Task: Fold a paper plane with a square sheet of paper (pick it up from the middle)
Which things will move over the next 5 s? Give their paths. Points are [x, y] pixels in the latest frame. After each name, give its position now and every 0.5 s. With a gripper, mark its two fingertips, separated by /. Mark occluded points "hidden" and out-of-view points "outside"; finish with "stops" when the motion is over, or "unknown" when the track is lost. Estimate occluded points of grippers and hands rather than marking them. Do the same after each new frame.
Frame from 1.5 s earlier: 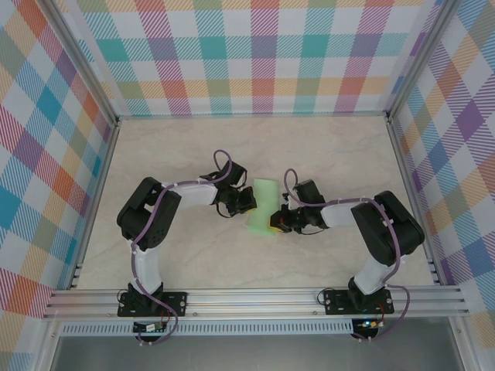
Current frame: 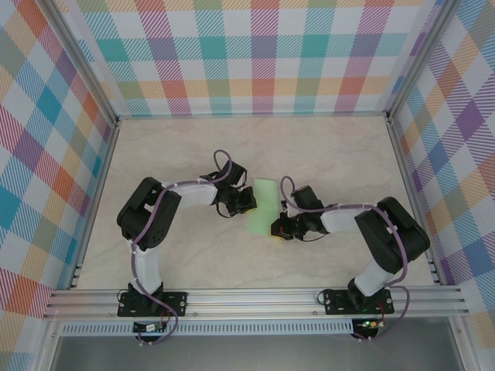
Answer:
robot's right gripper: [270, 234]/[270, 234] [267, 228]/[267, 228] [266, 221]/[266, 221] [269, 208]/[269, 208] [271, 212]/[271, 212] [272, 196]/[272, 196] [274, 202]/[274, 202] [275, 193]/[275, 193] [276, 196]/[277, 196] [278, 187]/[278, 187] [279, 187]/[279, 187]

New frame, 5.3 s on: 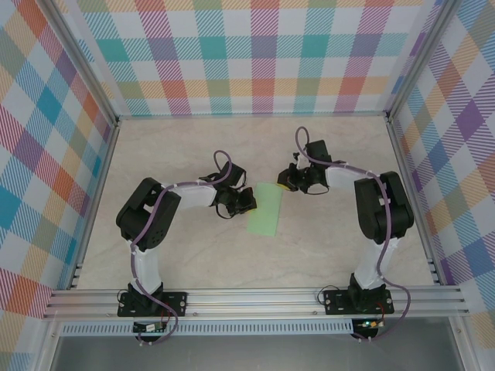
robot's left gripper: [255, 209]/[255, 209] [255, 209]/[255, 209] [255, 209]/[255, 209] [255, 209]/[255, 209] [255, 209]/[255, 209] [255, 209]/[255, 209] [255, 209]/[255, 209] [254, 210]/[255, 210] [247, 208]/[253, 206] [243, 211]/[251, 208] [243, 212]/[251, 209]
robot's right gripper: [276, 183]/[277, 184] [271, 204]/[272, 204] [274, 191]/[274, 192] [274, 194]/[275, 194] [278, 184]/[279, 185] [279, 188]/[280, 188] [283, 185]/[285, 186] [280, 189]/[286, 192] [270, 210]/[277, 214] stops

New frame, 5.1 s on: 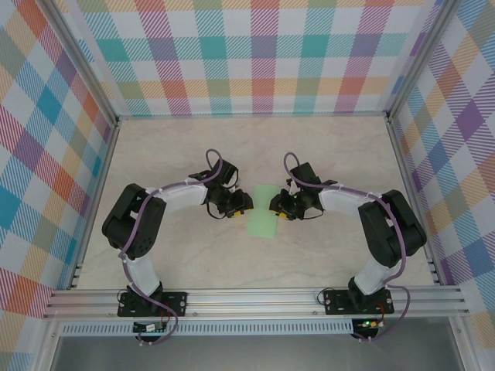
robot's left gripper: [243, 212]/[251, 209] [243, 213]/[252, 210] [247, 214]/[256, 209] [250, 213]/[258, 209] [253, 210]/[261, 206] [262, 202]/[271, 197] [256, 212]/[262, 209] [255, 214]/[257, 213] stops
robot's right gripper: [270, 210]/[276, 214] [272, 215]/[277, 218] [272, 216]/[277, 219] [272, 216]/[277, 219] [272, 216]/[277, 219] [272, 216]/[277, 219] [271, 215]/[277, 218] [269, 210]/[279, 214] [247, 229]/[260, 226] [253, 227]/[262, 225] [256, 226]/[260, 224]

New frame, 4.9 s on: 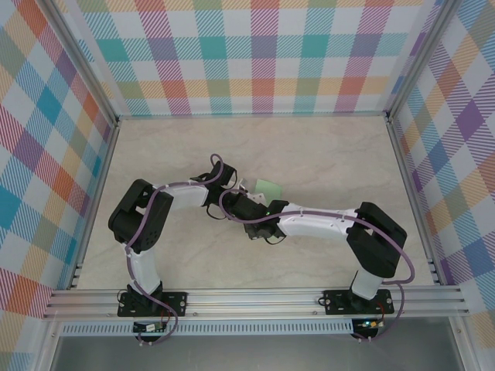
robot's left gripper: [256, 214]/[257, 213] [255, 214]/[257, 213] [255, 215]/[257, 214] [247, 212]/[253, 208] [237, 209]/[243, 206] [252, 224]/[255, 223] [253, 230]/[255, 229] [247, 228]/[248, 228] stops
robot's right gripper: [256, 226]/[260, 224] [256, 226]/[260, 225] [255, 226]/[260, 225] [256, 224]/[256, 224] [268, 219]/[268, 219] [270, 218]/[270, 218] [272, 221]/[272, 221] [270, 219]/[271, 219] [267, 218]/[268, 218] stops

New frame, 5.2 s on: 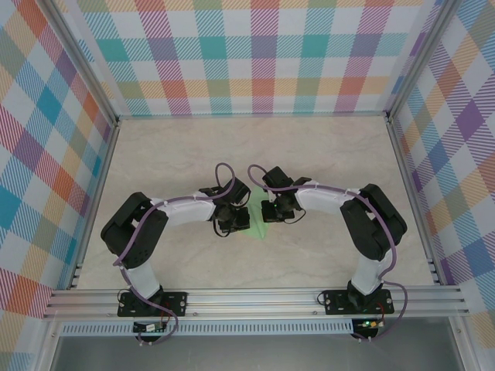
robot's left gripper: [243, 228]/[246, 227] [243, 228]/[246, 227] [243, 228]/[246, 227] [244, 220]/[246, 220] [244, 225]/[246, 225] [244, 228]/[245, 227] [244, 228]/[245, 227] [244, 228]/[245, 227] [244, 227]/[245, 227] [251, 209]/[251, 209] [256, 209]/[256, 209]

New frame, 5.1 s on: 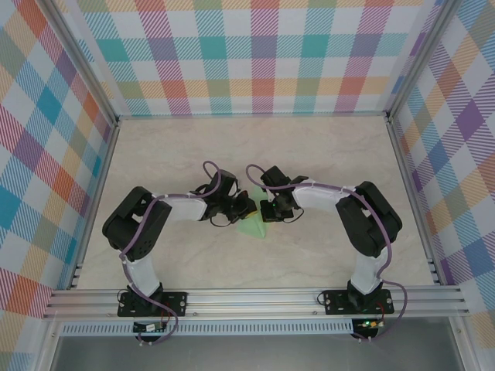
robot's right gripper: [266, 219]/[267, 219] [264, 219]/[268, 219] [264, 210]/[271, 211] [254, 221]/[255, 222] [254, 224]/[255, 224] [256, 229]/[257, 230] [253, 228]/[254, 229] [256, 235]/[257, 235] [258, 236]/[258, 236] [259, 238]/[260, 239] [264, 244]/[265, 244]

